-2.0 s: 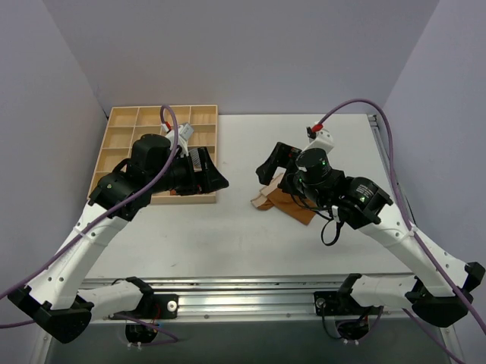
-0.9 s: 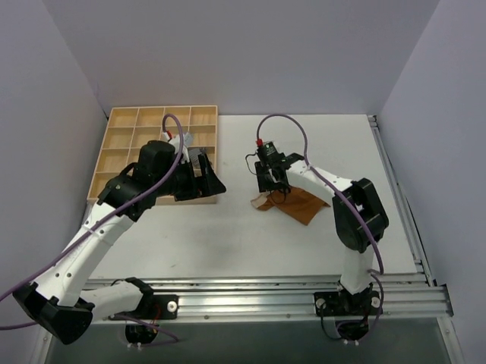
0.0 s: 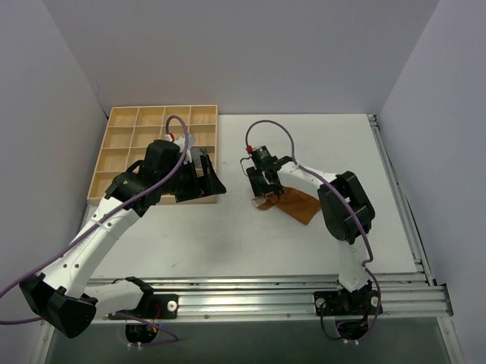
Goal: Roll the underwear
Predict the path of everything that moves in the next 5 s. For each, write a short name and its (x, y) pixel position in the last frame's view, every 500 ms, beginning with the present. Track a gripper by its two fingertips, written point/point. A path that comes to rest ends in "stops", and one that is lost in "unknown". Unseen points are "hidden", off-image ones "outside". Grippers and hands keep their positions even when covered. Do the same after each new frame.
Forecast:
brown underwear with beige waistband: (291, 199) (289, 204) (287, 215) (289, 218) (290, 218) (291, 218) (281, 206) (281, 207) (281, 207) (270, 211) (270, 212)
robot's left gripper: (203, 194)/(226, 189) (206, 210)/(226, 202) (234, 223)/(252, 218) (235, 215)/(254, 208) (240, 218)/(254, 213) (252, 204)/(252, 204) (242, 183)/(242, 183) (236, 196)/(236, 196) (235, 193)/(235, 193) (222, 186)/(235, 184) (228, 201)/(242, 200)
robot's right gripper: (258, 193)/(267, 190) (264, 192)/(264, 192) (266, 193)/(266, 193) (264, 199)/(264, 199) (264, 201)/(264, 201) (275, 196)/(276, 196) (311, 180)/(311, 180) (334, 185)/(334, 185) (312, 173)/(312, 173) (301, 169)/(309, 169) (308, 200)/(316, 202)

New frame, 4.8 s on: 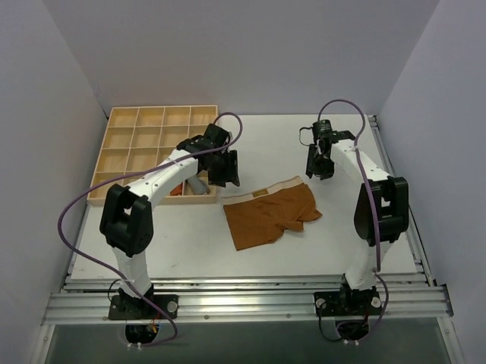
brown underwear with beige waistband: (270, 212) (270, 212) (283, 194) (283, 193) (283, 193) (283, 194) (280, 200) (274, 215) (274, 216) (269, 221) (255, 232)
robot's left gripper: (226, 185)/(240, 184) (224, 202)/(238, 201) (220, 201)/(234, 200) (217, 193)/(232, 190) (190, 199)/(205, 192) (188, 202)/(203, 195) (191, 218)/(204, 208) (201, 233)/(214, 223) (211, 233)/(223, 223) (223, 225)/(226, 222) (206, 221)/(206, 221)
robot's right gripper: (311, 177)/(317, 178) (309, 210)/(314, 212) (310, 163)/(317, 164) (279, 188)/(286, 187) (270, 232)/(276, 230) (276, 239)/(281, 237) (271, 248)/(271, 248) (252, 263)/(252, 263) (247, 262)/(247, 262) (246, 262)/(246, 262) (218, 275)/(218, 275)

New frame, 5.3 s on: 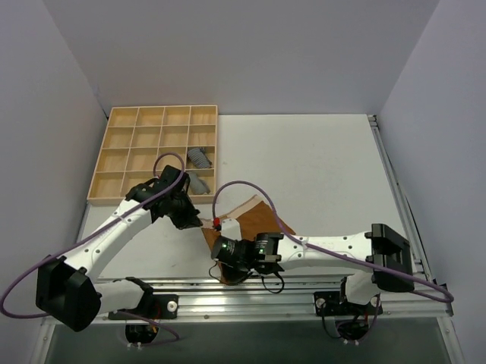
brown underwear with beige waistband: (248, 236) (247, 234) (253, 228) (261, 226) (267, 227) stops
robot's left gripper: (201, 224)/(201, 224) (221, 202)/(221, 202) (243, 192)/(243, 192) (265, 186)/(265, 186) (263, 191)/(274, 186) (244, 194)/(256, 191) (246, 199)/(255, 198) (248, 198)/(248, 198) (240, 200)/(242, 199) (238, 192)/(248, 190) (236, 204)/(246, 202)
robot's right gripper: (224, 274)/(224, 274) (248, 246)/(248, 246) (267, 238)/(267, 238) (289, 229)/(289, 229) (298, 225)/(303, 227) (290, 225)/(294, 226) (296, 236)/(299, 237) (297, 235)/(297, 235) (297, 235)/(297, 235) (291, 208)/(293, 208) (273, 208)/(275, 209)

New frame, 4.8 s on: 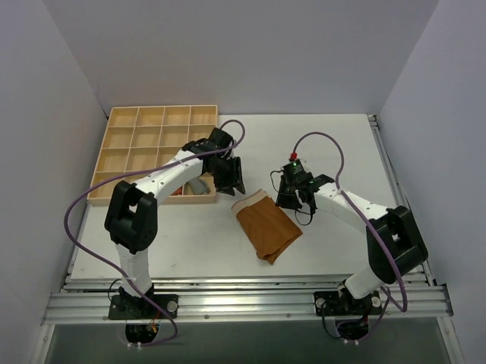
robot's left gripper: (235, 194)/(245, 192) (236, 214)/(246, 211) (227, 222)/(237, 220) (238, 204)/(248, 201) (238, 210)/(247, 207) (238, 210)/(247, 207) (236, 210)/(245, 206) (235, 209)/(243, 205) (235, 208)/(243, 205) (242, 200)/(251, 197) (244, 205)/(252, 201)
robot's right gripper: (277, 205)/(280, 205) (274, 212)/(276, 212) (274, 212)/(276, 212) (268, 192)/(270, 193) (265, 195)/(266, 195) (265, 193)/(268, 193) (264, 187)/(266, 187) (266, 190)/(266, 190) (270, 188)/(270, 188) (278, 193)/(278, 193) (277, 188)/(279, 188)

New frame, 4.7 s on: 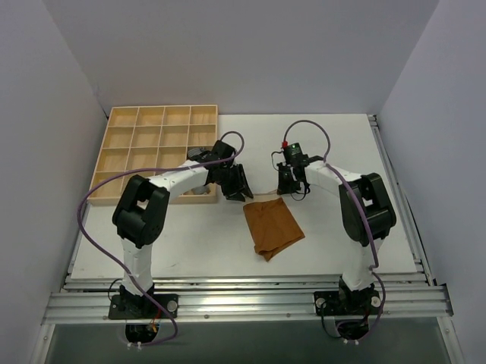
robot's left gripper: (245, 200)/(253, 196) (244, 205)/(252, 202) (244, 205)/(252, 202) (244, 205)/(252, 202) (240, 198)/(250, 195) (240, 215)/(250, 212) (240, 216)/(250, 213) (240, 215)/(250, 212) (241, 213)/(253, 209) (244, 204)/(256, 200) (242, 205)/(253, 201)
robot's right gripper: (278, 192)/(279, 193) (268, 189)/(270, 190) (255, 252)/(257, 252) (256, 237)/(258, 238) (283, 215)/(290, 217) (296, 232)/(299, 232) (300, 233)/(300, 233) (306, 233)/(307, 233) (301, 226)/(306, 228) (296, 214)/(304, 216) (287, 232)/(293, 234)

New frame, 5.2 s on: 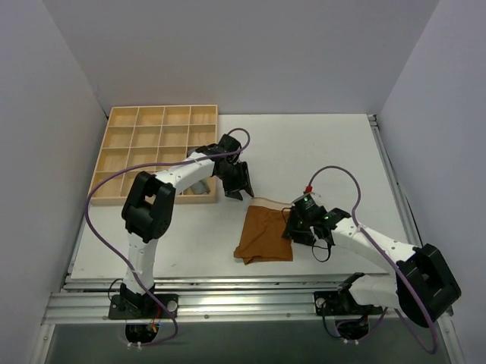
brown underwear with beige waistband: (267, 231) (267, 231) (267, 232) (267, 232) (265, 231) (265, 231) (267, 231) (268, 232) (269, 232) (272, 232) (277, 233)
robot's left gripper: (242, 199)/(254, 195) (256, 195)/(257, 195) (258, 210)/(259, 210) (258, 210)/(259, 210) (258, 210)/(259, 210) (254, 205)/(257, 204) (261, 219)/(270, 219) (268, 256)/(282, 261) (270, 258)/(284, 263) (279, 265)/(279, 265) (286, 256)/(286, 256)
robot's right gripper: (284, 237)/(292, 240) (291, 213)/(300, 218) (290, 208)/(298, 212) (285, 206)/(293, 209) (289, 210)/(289, 210) (298, 213)/(298, 213) (302, 217)/(302, 217) (302, 217)/(302, 217) (303, 219)/(303, 219) (307, 221)/(307, 221) (321, 212)/(321, 212)

